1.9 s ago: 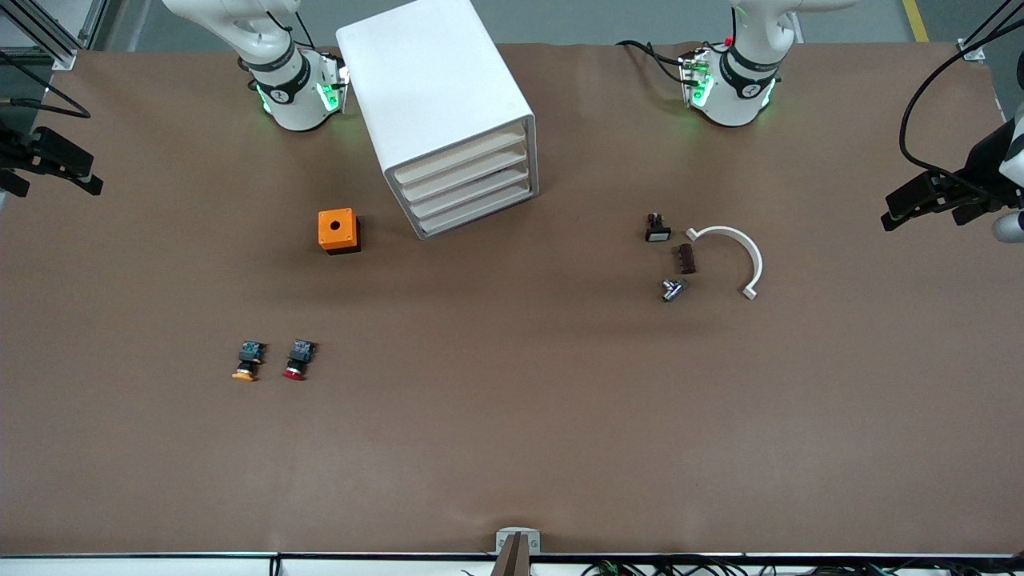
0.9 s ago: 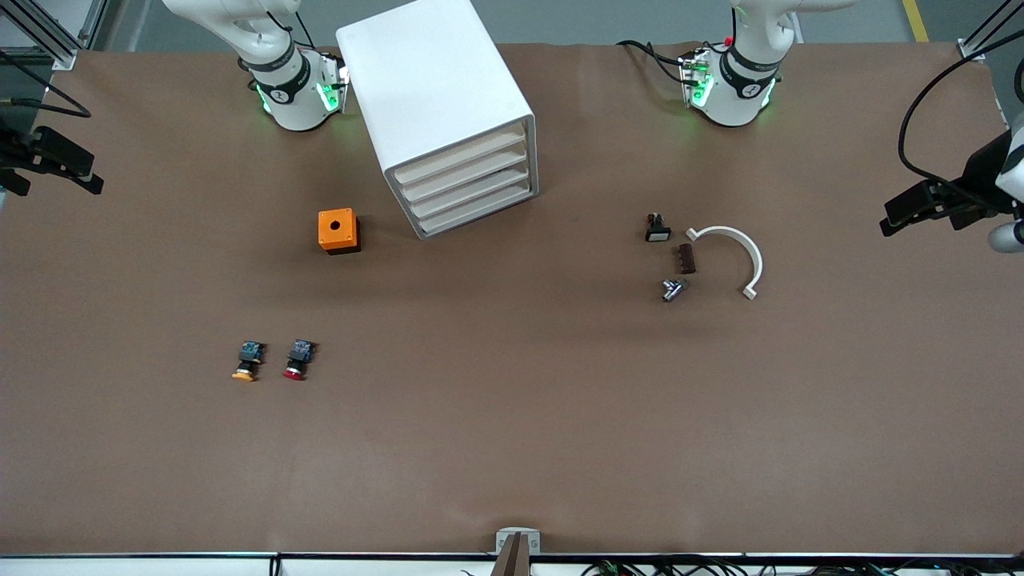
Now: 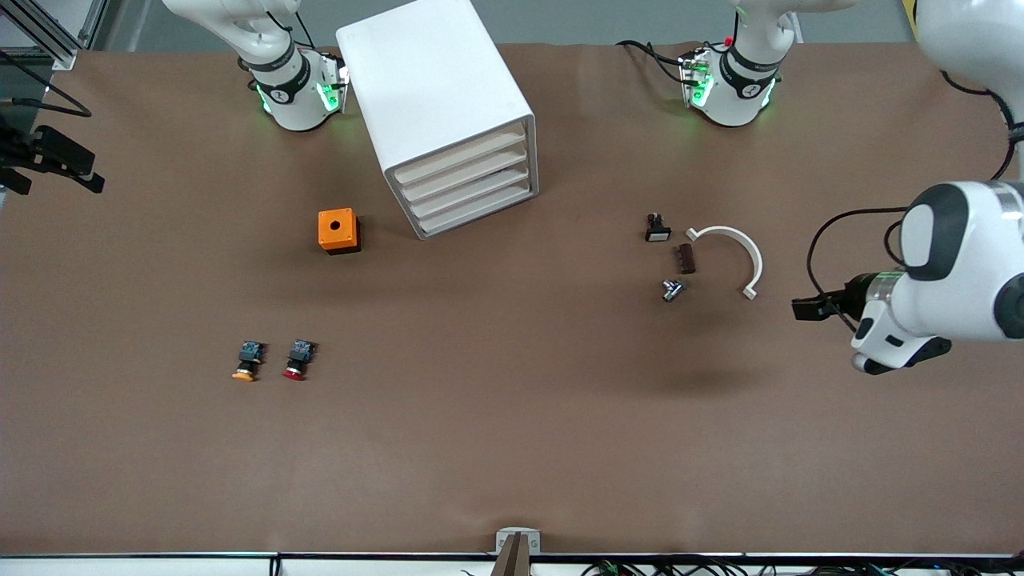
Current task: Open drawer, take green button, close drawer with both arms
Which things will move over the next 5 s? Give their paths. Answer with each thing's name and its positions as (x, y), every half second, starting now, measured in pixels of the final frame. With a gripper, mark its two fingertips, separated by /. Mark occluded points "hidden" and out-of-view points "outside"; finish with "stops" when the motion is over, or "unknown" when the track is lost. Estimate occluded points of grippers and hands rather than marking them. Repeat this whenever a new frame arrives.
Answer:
robot's left gripper: (795, 305)/(843, 289) (716, 316)/(756, 290) (642, 315)/(674, 282) (590, 298)/(606, 256) (555, 267)/(560, 229) (536, 248)/(536, 221) (525, 223)/(524, 205) (511, 195)/(511, 178) (512, 182)/(511, 167) stops

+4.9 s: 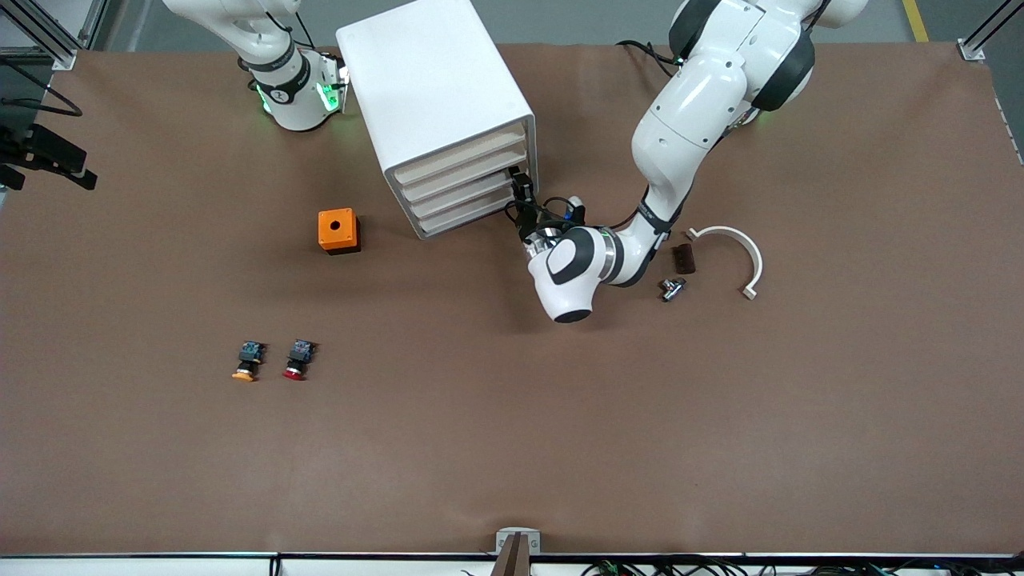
white drawer: (445, 133) (445, 133) (445, 133) (454, 157) (464, 177) (470, 193) stops
green push button: hidden hidden hidden (496, 186) (506, 205) (512, 221) stops
robot's left gripper: (513, 176)/(512, 167) (513, 170)/(512, 165) (513, 169)/(512, 166) (522, 189)/(522, 185) (529, 207)/(529, 204) (534, 225)/(533, 221) (539, 232)/(538, 228) (544, 254)/(546, 232) (549, 291)/(568, 253) (568, 336)/(593, 300) (585, 370)/(615, 338)
robot's right gripper: (24, 184)/(92, 183) (27, 183)/(95, 183) (23, 183)/(91, 182) (41, 191)/(107, 190) (59, 208)/(122, 208) (79, 235)/(139, 235) (86, 233)/(146, 239) (152, 223)/(208, 243) (219, 208)/(272, 235) (299, 195)/(344, 227) (389, 187)/(426, 220)

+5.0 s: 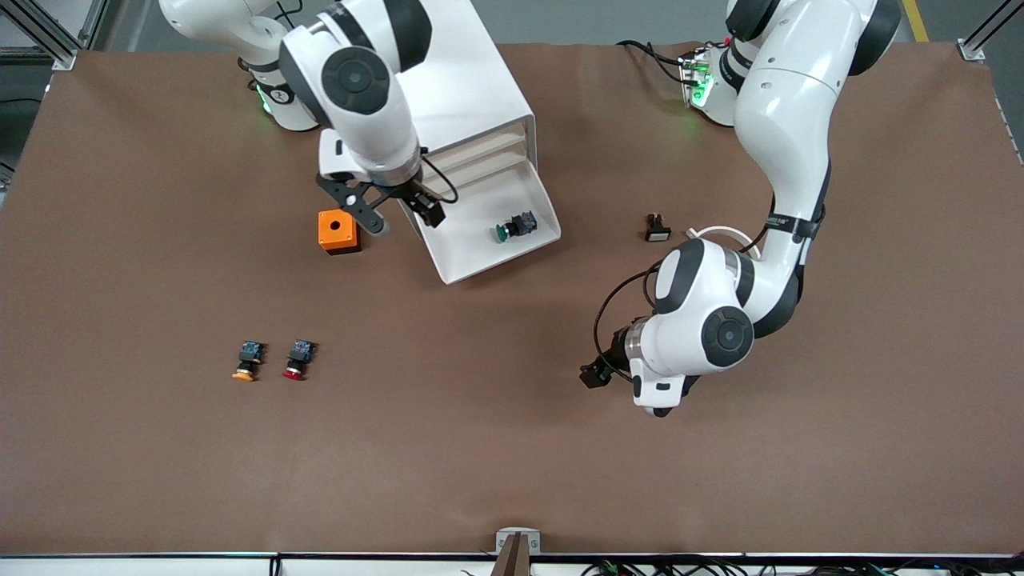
green push button: (515, 227) (515, 227) (515, 227) (515, 227) (515, 227) (515, 227) (515, 227) (518, 232) (511, 229) (454, 272) (386, 328)
robot's left gripper: (585, 371)/(615, 338) (604, 386)/(637, 355) (616, 390)/(649, 357) (619, 390)/(653, 357) (620, 390)/(653, 357) (620, 390)/(653, 357) (620, 390)/(653, 357) (620, 390)/(653, 357) (620, 390)/(653, 357) (607, 382)/(641, 351) (540, 339)/(579, 316)
robot's right gripper: (391, 187)/(428, 219) (446, 181)/(477, 214) (479, 198)/(505, 232) (495, 205)/(519, 239) (504, 210)/(526, 243) (506, 211)/(526, 242) (511, 213)/(526, 235) (517, 221)/(526, 235) (499, 222)/(510, 237) (444, 270)/(460, 282) (388, 318)/(407, 326)

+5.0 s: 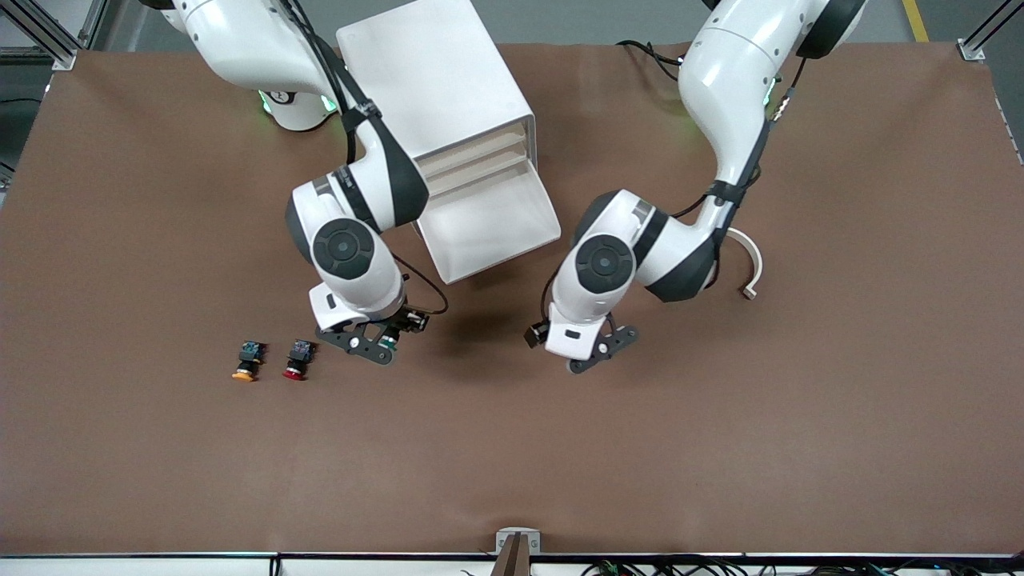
white drawer: (474, 200) (474, 200) (474, 200) (462, 176) (454, 156) (446, 136) stops
green push button: (384, 330) (362, 345) (349, 357) stops
robot's left gripper: (539, 338)/(578, 315) (506, 300)/(545, 283) (488, 276)/(527, 262) (475, 250)/(512, 234) (460, 234)/(497, 218) (451, 223)/(488, 206) (447, 215)/(483, 197) (451, 231)/(487, 211) (497, 271)/(537, 249) (591, 292)/(637, 269) (710, 259)/(764, 246)
robot's right gripper: (387, 319)/(406, 327) (374, 338)/(392, 342) (342, 346)/(360, 350) (339, 351)/(356, 356) (340, 351)/(357, 355) (330, 348)/(364, 355) (311, 341)/(355, 349) (256, 340)/(304, 346) (190, 322)/(243, 326) (107, 301)/(165, 304) (60, 270)/(124, 273)

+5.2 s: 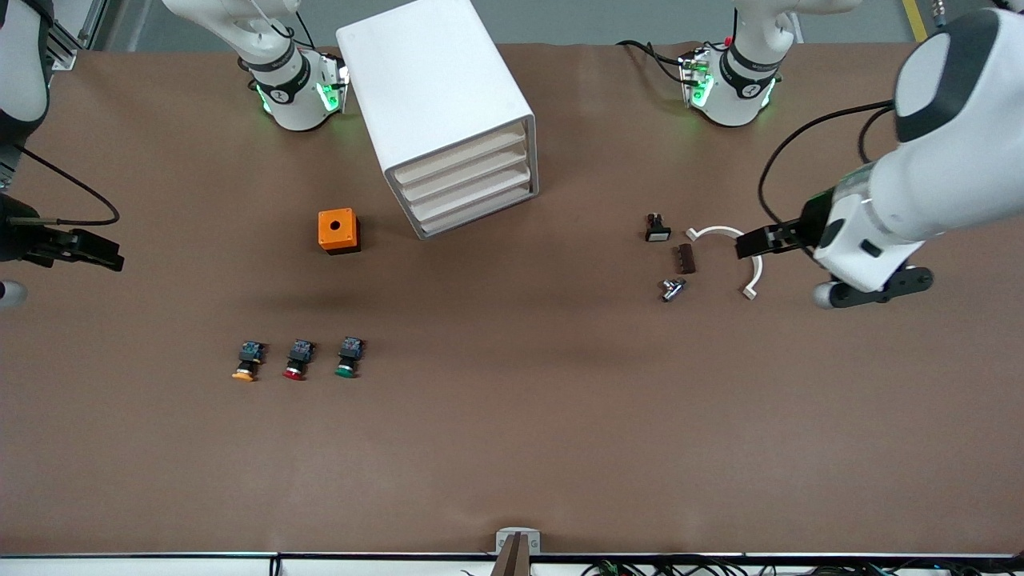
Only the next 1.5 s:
robot's left gripper: (739, 252)/(795, 241) (819, 218)/(878, 214) (845, 192)/(903, 190) (865, 209)/(926, 206)
robot's right gripper: (53, 261)/(118, 265) (55, 262)/(119, 265) (56, 263)/(120, 266) (31, 263)/(99, 267)

